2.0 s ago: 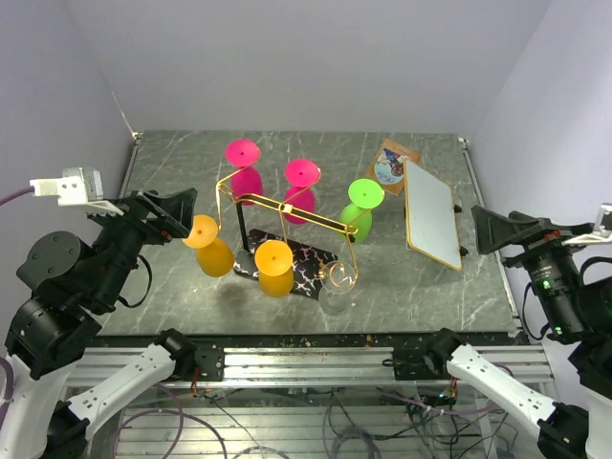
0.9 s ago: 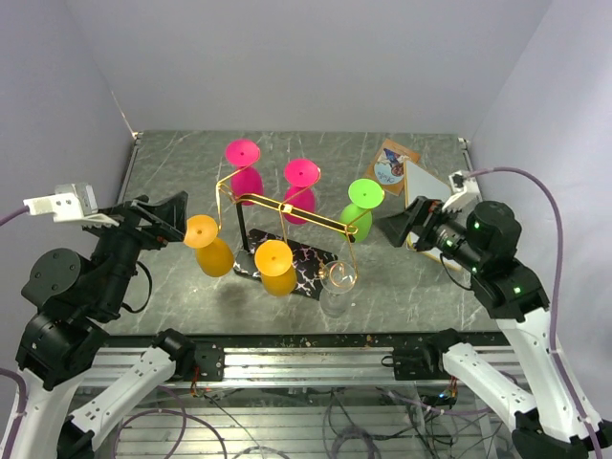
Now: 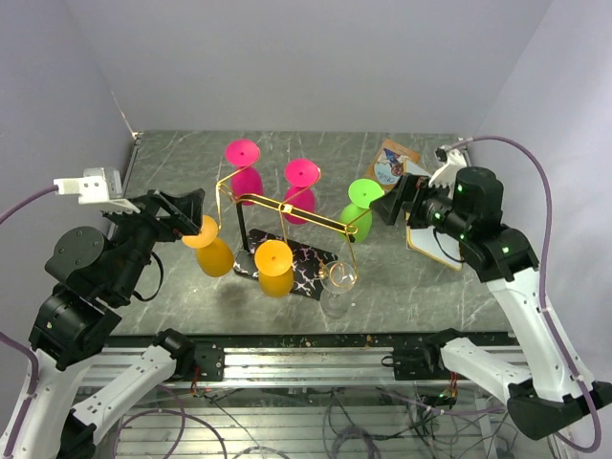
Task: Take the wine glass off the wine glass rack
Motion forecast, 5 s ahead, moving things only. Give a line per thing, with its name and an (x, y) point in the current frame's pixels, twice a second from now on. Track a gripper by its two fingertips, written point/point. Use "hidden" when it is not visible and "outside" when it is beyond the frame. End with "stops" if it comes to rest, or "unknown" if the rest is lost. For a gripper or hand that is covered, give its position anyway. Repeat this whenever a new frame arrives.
green wine glass: (361, 211) (361, 211) (374, 209) (357, 213) stops
robot's left gripper: (164, 191)/(200, 187) (173, 193)/(209, 191) (176, 195)/(211, 193) (175, 194)/(210, 193) (176, 195)/(211, 193) (176, 195)/(212, 193) (178, 193)/(214, 192) (178, 193)/(213, 192) (180, 193)/(216, 192) stops
robot's right gripper: (372, 203)/(402, 204) (366, 192)/(397, 191) (359, 194)/(386, 197) (366, 191)/(389, 196) (369, 193)/(385, 197) (374, 193)/(383, 196) (379, 194)/(385, 196) (381, 194)/(392, 197) (382, 184)/(405, 177) (331, 212)/(353, 193) (340, 205)/(356, 192)

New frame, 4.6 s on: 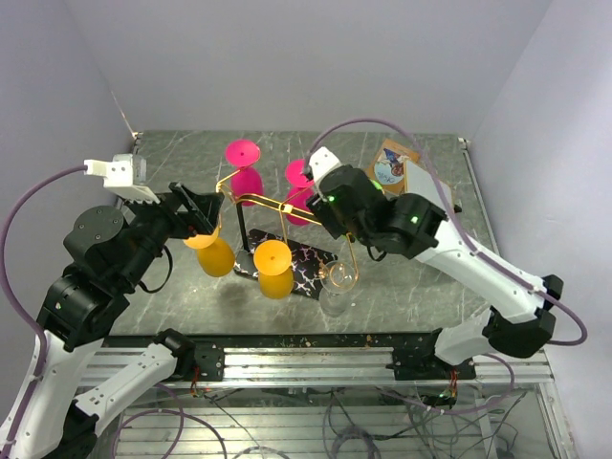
green wine glass: (361, 210) (361, 210) (361, 210) (360, 209) (359, 207) (358, 204) (359, 205) (365, 211) (346, 210) (338, 188) (348, 179)
robot's right gripper: (331, 213)/(350, 196) (342, 203)/(357, 190) (348, 195)/(360, 186) (352, 192)/(359, 188) (357, 190)/(358, 189) (362, 181)/(363, 180) (364, 177)/(365, 176) (374, 183)/(375, 182) (357, 186)/(358, 185) (349, 160)/(350, 159) (375, 152)/(376, 151)

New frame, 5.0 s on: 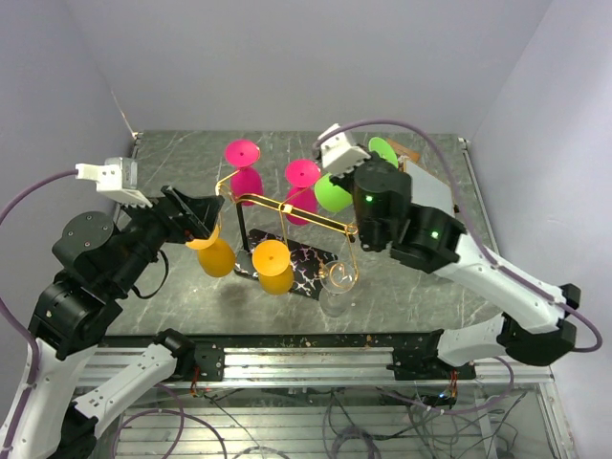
green wine glass: (350, 179) (327, 185) (303, 192) (288, 188) (239, 143) (202, 136) (190, 162) (178, 189) (172, 193) (166, 193) (165, 193)
robot's left gripper: (188, 196)/(221, 195) (237, 188)/(258, 188) (261, 188)/(271, 189) (257, 189)/(257, 189) (214, 136)/(214, 136) (163, 134)/(163, 134) (153, 184)/(153, 184) (158, 193)/(158, 193) (150, 198)/(161, 194) (135, 166)/(157, 157) (168, 160)/(187, 154)
robot's right gripper: (371, 152)/(373, 151) (412, 155)/(413, 155) (358, 170)/(359, 170) (349, 177)/(360, 173) (380, 188)/(404, 182) (378, 201)/(403, 195) (365, 206)/(392, 198) (359, 209)/(386, 200) (360, 210)/(386, 200) (358, 216)/(385, 204) (333, 255)/(353, 220)

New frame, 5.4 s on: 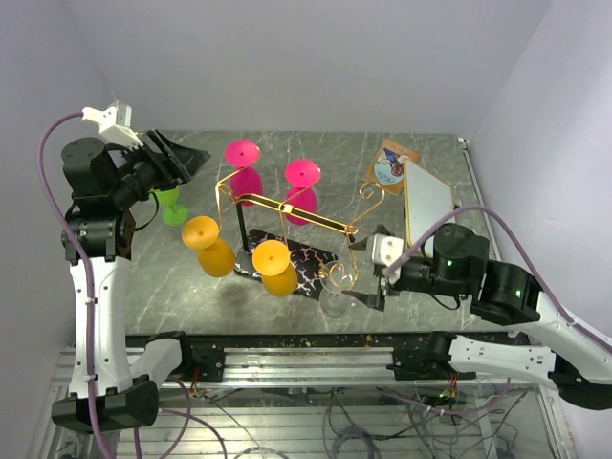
clear wine glass: (336, 291) (336, 291) (336, 291) (336, 291) (337, 296) (339, 305) (343, 302) (343, 298) (334, 294) (322, 295) (308, 283)
robot's left gripper: (191, 159)/(208, 154) (241, 166)/(257, 164) (245, 167)/(261, 166) (245, 168)/(260, 166) (244, 168)/(260, 166) (244, 168)/(259, 167) (244, 170)/(259, 168) (243, 170)/(259, 168) (242, 169)/(259, 168) (238, 169)/(256, 168) (236, 170)/(255, 169)
robot's right gripper: (341, 289)/(348, 248) (339, 306)/(334, 272) (334, 303)/(330, 276) (335, 297)/(332, 279) (333, 291)/(332, 284) (334, 285)/(334, 281) (341, 282)/(341, 278) (345, 267)/(345, 264) (332, 256)/(332, 253) (322, 257)/(322, 255) (318, 255)/(318, 253)

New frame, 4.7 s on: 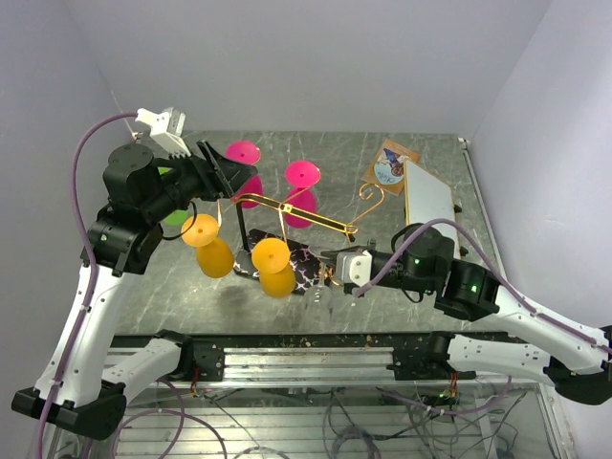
clear wine glass: (318, 296) (304, 277) (289, 258) (288, 235) (290, 210) (292, 191) (291, 186) (290, 182) (274, 163) (245, 146) (185, 144)
robot's left gripper: (237, 169)/(255, 168) (236, 170)/(254, 170) (234, 172)/(254, 170) (224, 167)/(245, 165) (230, 172)/(249, 166) (241, 172)/(257, 168) (245, 174)/(259, 170) (259, 178)/(263, 177) (260, 180)/(261, 180) (223, 144)/(224, 144) (155, 152)/(156, 151)
robot's right gripper: (320, 256)/(320, 254) (323, 245)/(324, 243) (332, 208)/(334, 207) (361, 186)/(363, 186) (353, 184)/(354, 185) (348, 180)/(350, 180) (363, 173)/(365, 173) (348, 171)/(350, 171) (340, 169)/(347, 169) (347, 148)/(384, 153) (362, 183)/(399, 179)

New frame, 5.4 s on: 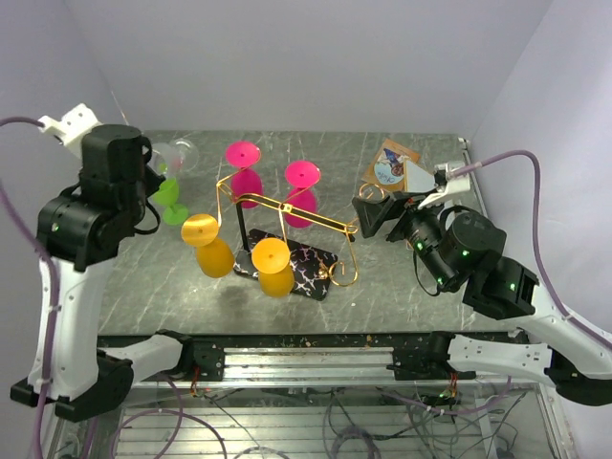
clear wine glass: (166, 159) (162, 201) (147, 216) (148, 221) stops
robot's left gripper: (144, 171)/(145, 170) (144, 210)/(145, 210) (136, 218)/(137, 218) (130, 224)/(131, 223) (130, 224)/(134, 222) (120, 219)/(135, 211) (116, 201)/(137, 188) (142, 183)/(163, 171) (173, 167)/(196, 162) (173, 167)/(196, 164) (170, 162)/(193, 158)
robot's right gripper: (356, 197)/(391, 191) (353, 199)/(388, 192) (325, 209)/(359, 189) (307, 226)/(336, 196) (301, 231)/(326, 199) (298, 236)/(320, 203) (291, 253)/(306, 215) (285, 277)/(286, 234) (277, 290)/(268, 254) (274, 283)/(267, 258) (273, 278)/(269, 261)

